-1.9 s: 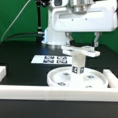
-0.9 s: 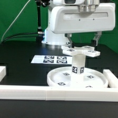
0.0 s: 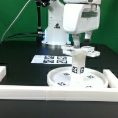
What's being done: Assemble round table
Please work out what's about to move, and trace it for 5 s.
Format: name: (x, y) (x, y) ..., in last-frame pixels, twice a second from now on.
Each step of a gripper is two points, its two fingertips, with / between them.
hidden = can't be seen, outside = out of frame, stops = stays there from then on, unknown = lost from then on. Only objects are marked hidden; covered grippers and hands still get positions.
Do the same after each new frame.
gripper: (79, 48)/(85, 44) (80, 48)/(80, 44) (82, 51)/(79, 47) (81, 55)/(78, 49) (80, 54)/(78, 50) (77, 53)/(81, 50) (74, 53)/(84, 51) (72, 52)/(86, 52) (73, 52)/(86, 53) (74, 51)/(85, 54) (76, 52)/(83, 55)

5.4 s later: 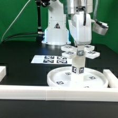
gripper: (78, 52)/(81, 55) (77, 47)/(81, 51) (75, 45)/(85, 49) (76, 45)/(95, 46) (72, 45)/(94, 44) (73, 46)/(92, 43) (76, 48)/(89, 45) (77, 48)/(83, 46) (83, 49)/(79, 46) (83, 52)/(78, 48) (81, 54)/(77, 50)

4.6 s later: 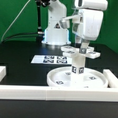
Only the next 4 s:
gripper: (82, 53)/(78, 49) (80, 54)/(77, 51) (78, 53)/(78, 51) (74, 52)/(82, 51) (72, 52)/(83, 51) (72, 51)/(86, 52) (73, 50)/(86, 53) (75, 51)/(83, 53) (77, 50)/(82, 53)

